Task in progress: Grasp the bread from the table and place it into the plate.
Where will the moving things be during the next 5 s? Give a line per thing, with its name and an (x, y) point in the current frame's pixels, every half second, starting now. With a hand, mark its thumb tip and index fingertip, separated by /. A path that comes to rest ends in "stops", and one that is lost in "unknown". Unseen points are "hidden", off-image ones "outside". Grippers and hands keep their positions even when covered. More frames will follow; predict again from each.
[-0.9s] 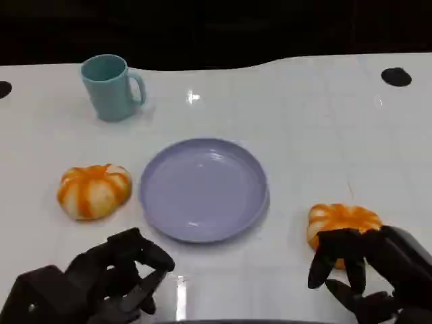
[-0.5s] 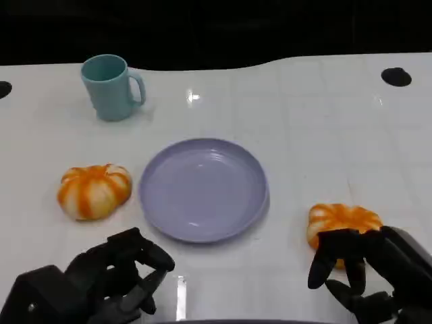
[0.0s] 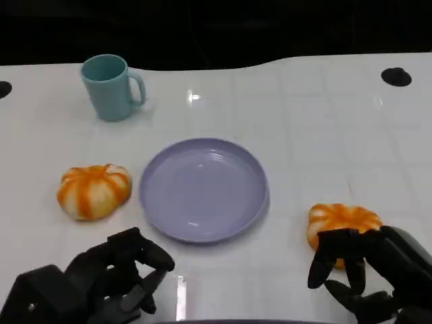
orange-striped ring bread: (345, 236) (345, 236) (345, 236) (345, 236) (344, 234) (340, 225) (339, 213) (322, 176) (282, 167) (233, 170) (202, 171)
right black robot hand: (327, 283)/(313, 285) (324, 273)/(302, 250) (326, 268)/(299, 226) (335, 273)/(310, 218) (341, 273)/(318, 209) (330, 253)/(318, 203) (322, 228)/(313, 212) (305, 194)/(302, 181) (268, 185)/(265, 172) (223, 183)/(216, 168) (200, 194)/(180, 157)

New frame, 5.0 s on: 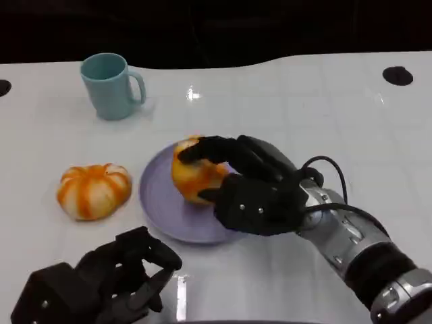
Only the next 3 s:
orange-striped ring bread: (202, 171) (194, 171) stops
right black robot hand: (200, 194)/(180, 157) (211, 203)/(188, 149) (240, 225)/(211, 159) (273, 247)/(245, 203) (310, 263)/(292, 257) (320, 272)/(304, 272) (321, 278)/(306, 278)

